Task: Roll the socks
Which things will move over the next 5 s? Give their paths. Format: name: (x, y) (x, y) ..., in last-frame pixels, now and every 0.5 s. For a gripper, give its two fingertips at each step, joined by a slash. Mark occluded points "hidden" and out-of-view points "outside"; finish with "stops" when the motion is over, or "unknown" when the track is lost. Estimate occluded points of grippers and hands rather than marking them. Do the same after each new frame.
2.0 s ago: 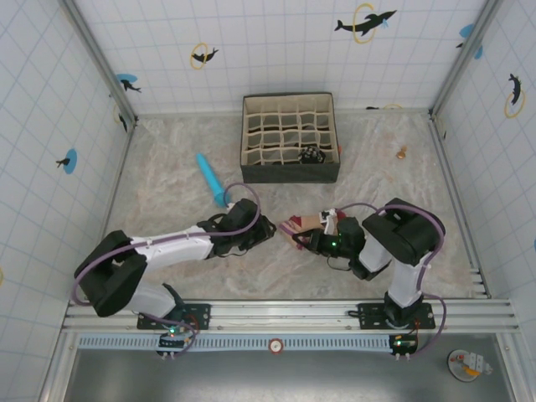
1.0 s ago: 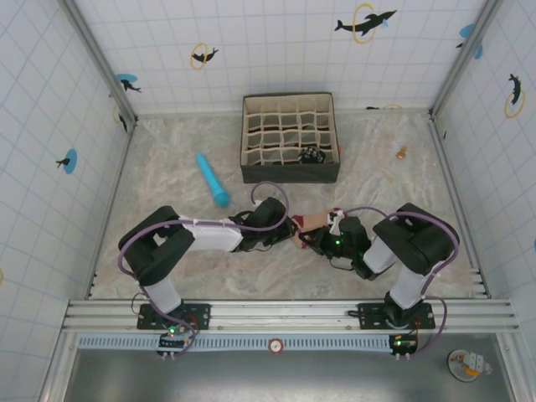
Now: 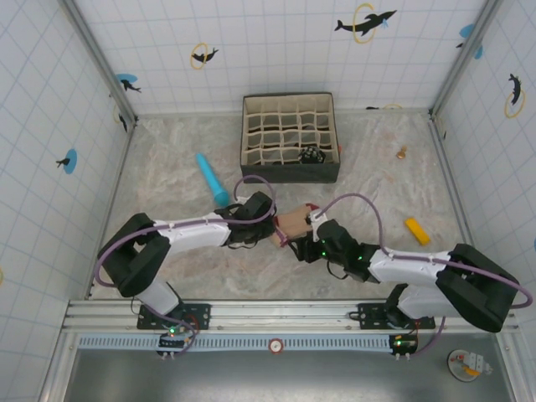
robot's left gripper: (268, 228)/(270, 227) (264, 233)/(266, 232) (265, 234)/(267, 233) (259, 237)/(269, 231) (245, 238)/(263, 229) (238, 235)/(255, 225) (247, 236)/(262, 226) (260, 233)/(273, 226) (276, 224)/(280, 221) (271, 223)/(273, 222) (257, 233)/(259, 232)
robot's right gripper: (290, 241)/(307, 234) (278, 260)/(291, 242) (267, 252)/(277, 236) (272, 242)/(274, 239) (269, 241)/(271, 238) (270, 237)/(272, 234) (280, 231)/(282, 231) (284, 232)/(286, 233) (285, 231)/(287, 232) (282, 236)/(292, 233) (272, 256)/(285, 238)

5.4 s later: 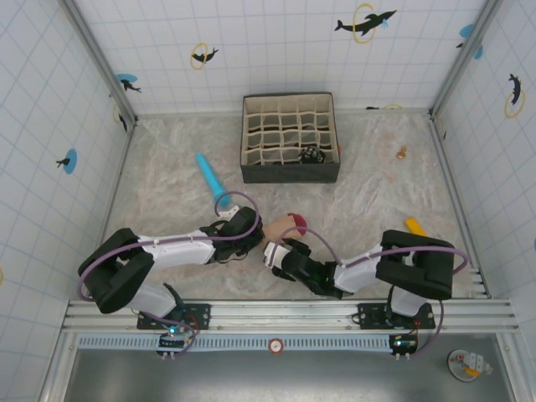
tan sock with red heel and toe: (283, 229) (284, 229) (287, 227) (291, 229) (294, 231) (298, 231) (302, 232) (301, 233) (292, 229) (283, 225) (276, 226)
robot's left gripper: (258, 235)/(259, 233) (258, 235)/(260, 233) (254, 240)/(268, 229) (254, 236)/(267, 226) (265, 239)/(277, 231) (281, 235)/(282, 234) (281, 234)/(283, 233) (281, 235)/(282, 234) (282, 235)/(284, 234) (271, 236)/(273, 235) (264, 237)/(266, 236)
robot's right gripper: (273, 257)/(283, 239) (267, 247)/(274, 236) (274, 245)/(276, 242) (279, 245)/(281, 243) (283, 246)/(285, 245) (285, 246)/(289, 243) (299, 226)/(314, 221) (311, 227)/(324, 225) (301, 220)/(302, 220) (276, 203)/(276, 203) (283, 213)/(298, 204)

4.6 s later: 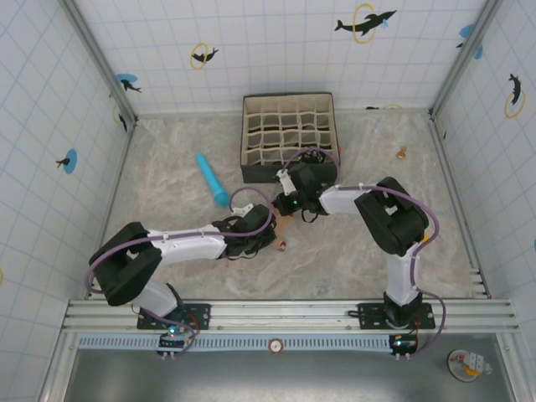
tan sock with red heel and toe: (281, 224) (276, 226) (277, 225) (283, 224) (282, 224) (278, 221) (274, 216) (270, 211) (270, 210) (272, 210) (273, 216)
robot's left gripper: (268, 236)/(270, 235) (264, 237)/(266, 236) (265, 237)/(267, 236) (271, 238)/(273, 237) (271, 239)/(272, 238) (264, 238)/(273, 234) (252, 233)/(267, 225) (235, 229)/(247, 220) (252, 224)/(262, 216) (259, 221)/(267, 215) (265, 218)/(266, 217)
robot's right gripper: (275, 203)/(277, 203) (285, 218)/(301, 206) (283, 259)/(295, 239) (273, 257)/(282, 241) (274, 247)/(280, 239) (275, 240)/(276, 239) (272, 226)/(273, 225) (273, 222)/(274, 222) (272, 222)/(273, 222) (272, 222)/(273, 222) (275, 226)/(281, 225)

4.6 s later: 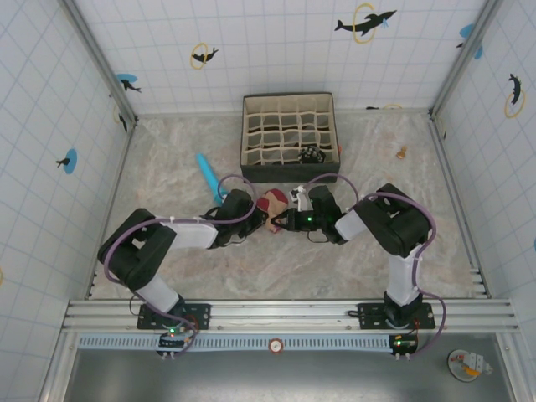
tan sock with red heel and toe: (273, 209) (273, 218) (273, 225) (279, 226) (282, 225) (281, 219) (281, 213) stops
robot's left gripper: (263, 218)/(266, 215) (262, 221)/(263, 220) (263, 234)/(264, 233) (273, 238)/(274, 238) (273, 238)/(274, 237) (266, 241)/(279, 230) (261, 229)/(274, 220) (261, 230)/(273, 223) (274, 221)/(283, 215) (282, 217)/(284, 215) (281, 217)/(283, 215)
robot's right gripper: (272, 221)/(273, 222) (277, 229)/(285, 228) (278, 256)/(291, 239) (276, 258)/(286, 239) (279, 242)/(281, 239) (280, 235)/(281, 233) (283, 224)/(285, 223) (286, 222)/(287, 222) stops

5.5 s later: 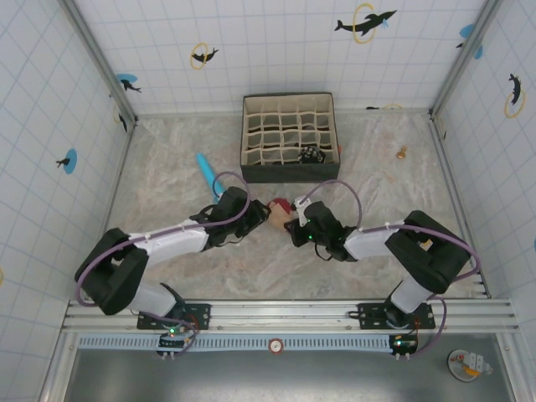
tan sock with red heel and toe: (280, 214) (276, 224) (278, 226) (280, 228) (276, 232) (273, 235) (275, 233) (277, 231) (278, 229) (277, 226) (277, 224)
robot's left gripper: (257, 221)/(270, 211) (262, 232)/(273, 223) (270, 238)/(279, 231) (272, 234)/(274, 233) (264, 240)/(266, 239) (265, 242)/(267, 241) (261, 237)/(263, 236) (265, 235)/(267, 235) stops
robot's right gripper: (286, 225)/(288, 224) (282, 238)/(284, 235) (278, 239)/(279, 237) (273, 240)/(283, 226) (284, 218)/(296, 212) (274, 226)/(283, 222) (284, 225)/(284, 225) (294, 223)/(295, 223) (293, 218)/(304, 214) (282, 248)/(294, 231) (267, 247)/(277, 230)

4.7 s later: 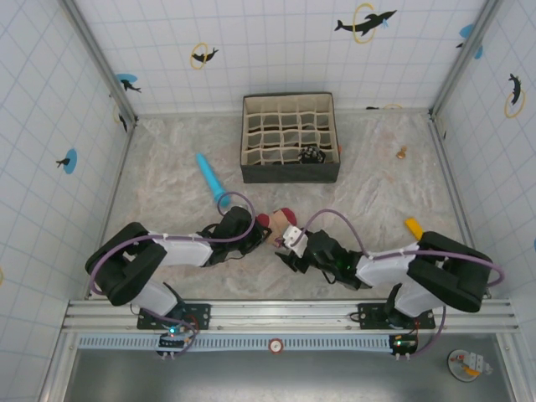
tan sock with red heel and toe: (277, 225) (277, 223) (277, 221) (283, 218) (289, 214) (288, 216) (287, 220) stops
robot's left gripper: (267, 233)/(269, 232) (267, 233)/(269, 232) (266, 234)/(270, 230) (260, 236)/(273, 225) (270, 226)/(281, 217) (283, 218)/(286, 216) (279, 223)/(280, 222) (273, 230)/(275, 228) (273, 232)/(275, 231) (272, 233)/(273, 232) (262, 238)/(277, 225)
robot's right gripper: (277, 252)/(288, 234) (269, 244)/(276, 233) (273, 237)/(274, 235) (286, 225)/(287, 224) (290, 221)/(291, 221) (292, 221)/(293, 222) (289, 225)/(304, 225) (280, 255)/(296, 233) (274, 250)/(287, 229) (277, 239)/(282, 233) (284, 234)/(287, 231)

